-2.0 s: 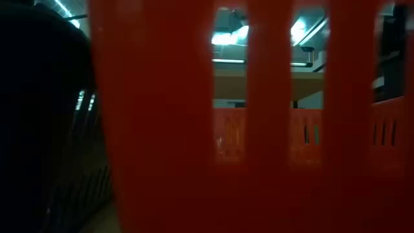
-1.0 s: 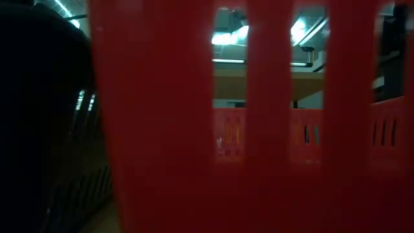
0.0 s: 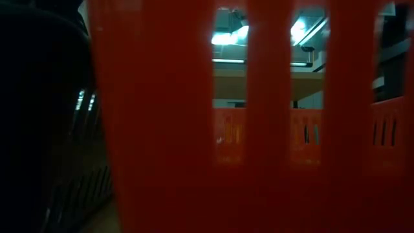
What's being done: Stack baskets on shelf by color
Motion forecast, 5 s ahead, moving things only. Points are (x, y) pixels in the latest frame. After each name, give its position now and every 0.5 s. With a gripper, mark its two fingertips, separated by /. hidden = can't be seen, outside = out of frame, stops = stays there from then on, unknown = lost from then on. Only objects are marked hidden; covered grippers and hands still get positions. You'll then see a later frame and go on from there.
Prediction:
red slotted basket: hidden hidden hidden hidden hidden hidden hidden hidden (406, 42) (375, 44) (335, 47)

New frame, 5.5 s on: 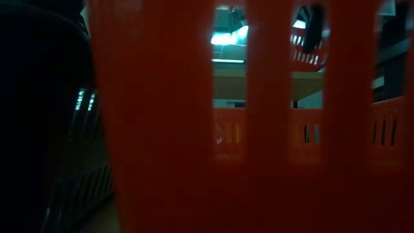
red slotted basket: (296, 50) (288, 54) (285, 56) stops
right gripper: (307, 53)/(303, 50) (301, 53)/(295, 49) (298, 53)/(285, 48) outside outside outside outside outside outside outside outside

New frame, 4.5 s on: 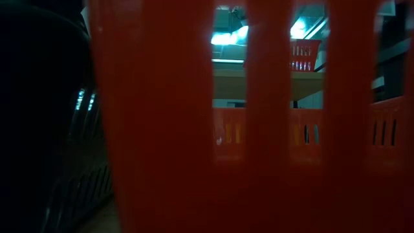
red slotted basket: hidden hidden hidden hidden hidden hidden (396, 32) (346, 6) hidden (279, 15) (289, 29)

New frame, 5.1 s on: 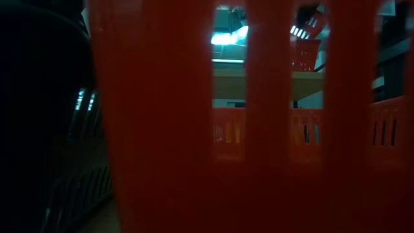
red slotted basket: (290, 32) (290, 34) (289, 41) (287, 50) stops

